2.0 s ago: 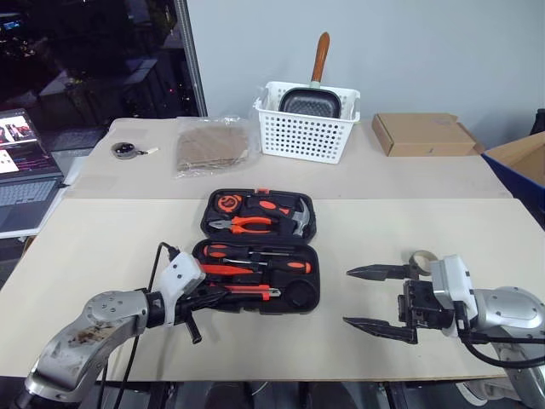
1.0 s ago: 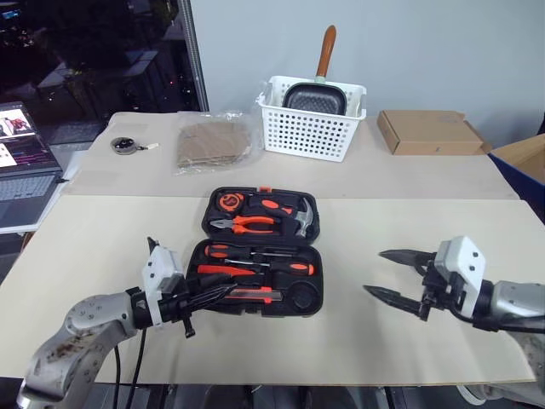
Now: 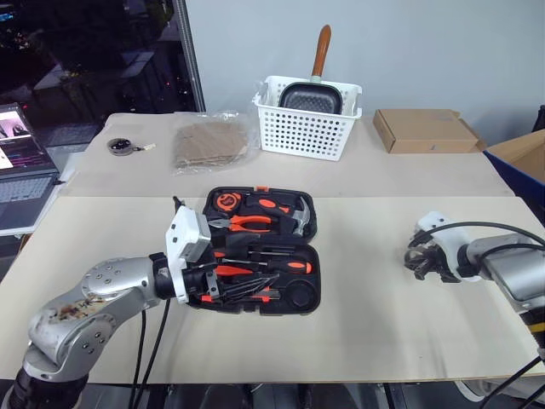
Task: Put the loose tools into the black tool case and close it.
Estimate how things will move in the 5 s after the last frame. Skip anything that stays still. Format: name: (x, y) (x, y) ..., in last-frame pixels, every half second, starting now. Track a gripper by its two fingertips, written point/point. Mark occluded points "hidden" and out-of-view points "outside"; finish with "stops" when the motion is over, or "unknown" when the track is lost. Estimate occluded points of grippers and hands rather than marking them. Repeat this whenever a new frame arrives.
black tool case: (255, 251) (251, 250) (250, 250) (250, 250) (248, 251) (245, 251) (244, 252) (243, 252) (243, 252) (249, 232) (255, 207)
roll of black tape: (418, 259) (357, 268) (314, 283) (299, 290) (295, 296) (291, 295) (292, 298) (291, 297) (291, 295) (296, 277) (300, 256)
orange utility knife: (240, 294) (237, 293) (237, 293) (237, 293) (234, 295) (231, 294) (231, 297) (229, 297) (230, 296) (237, 279) (244, 257)
left gripper: (278, 274)/(279, 277) (236, 257)/(250, 293) (198, 271)/(214, 318) (178, 270)/(192, 319) (183, 246)/(193, 280) (193, 213)/(198, 223) (198, 206)/(200, 211) (204, 205)/(204, 210) (204, 207)/(205, 212) (204, 193)/(204, 198) (203, 171)/(203, 177)
right gripper: (410, 260)/(405, 265) (352, 276)/(349, 282) (311, 294)/(309, 300) (300, 302)/(297, 308) (297, 270)/(294, 279) (294, 217)/(291, 223) (292, 212)/(289, 217) (295, 207)/(293, 212) (302, 210)/(301, 215) (307, 196)/(307, 201) (311, 175)/(311, 180)

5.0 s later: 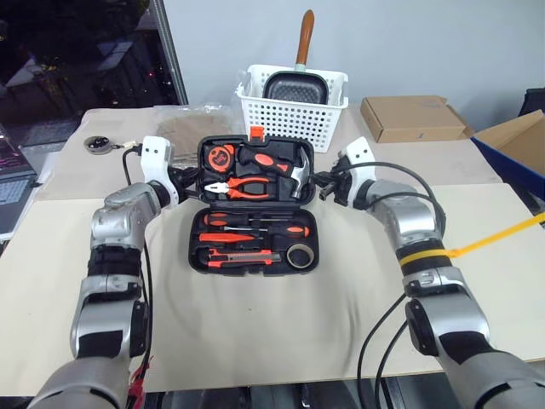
black tool case: (255, 207) (261, 220) (273, 243) (275, 258) (275, 257) (269, 250) (260, 233) (253, 223) stops
roll of black tape: (300, 256) (310, 262) (321, 277) hidden hidden hidden hidden hidden hidden hidden hidden
orange utility knife: (244, 257) (255, 268) (262, 280) hidden hidden hidden hidden hidden hidden hidden hidden
left gripper: (203, 171)/(203, 177) (198, 195)/(200, 199) (192, 240)/(201, 258) (177, 215)/(200, 245) (201, 264)/(212, 307) (209, 273)/(219, 321) (228, 248)/(242, 288) (240, 237)/(255, 269) (247, 237)/(261, 268) (246, 238)/(260, 270) (241, 241)/(255, 272)
right gripper: (311, 175)/(311, 180) (323, 191)/(322, 195) (340, 215)/(339, 219) (361, 243)/(359, 245) (349, 304)/(349, 343) (311, 272)/(309, 276) (311, 247)/(305, 254) (307, 242)/(296, 255) (293, 245)/(278, 260) (290, 247)/(275, 260) (289, 247)/(276, 258)

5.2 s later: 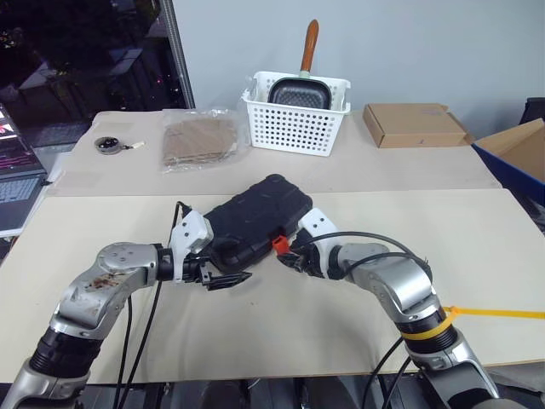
right gripper: (289, 247)/(276, 256) (288, 246)/(275, 256) (288, 244)/(276, 253) (286, 240)/(273, 248) (284, 239)/(269, 250) (283, 239)/(272, 251) (274, 243)/(269, 247) (278, 237)/(274, 241) (266, 226)/(263, 230) (265, 223)/(261, 227) (264, 227)/(261, 230)

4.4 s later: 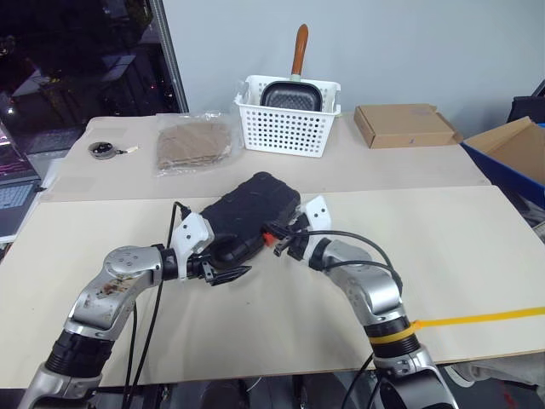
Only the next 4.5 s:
right gripper: (265, 222)/(261, 226) (264, 227)/(261, 230) (262, 229)/(260, 232) (276, 213)/(274, 215) (289, 245)/(286, 247) (267, 244)/(263, 247) (276, 242)/(272, 245) (272, 239)/(269, 242) (267, 237)/(264, 239) (262, 234)/(260, 237)

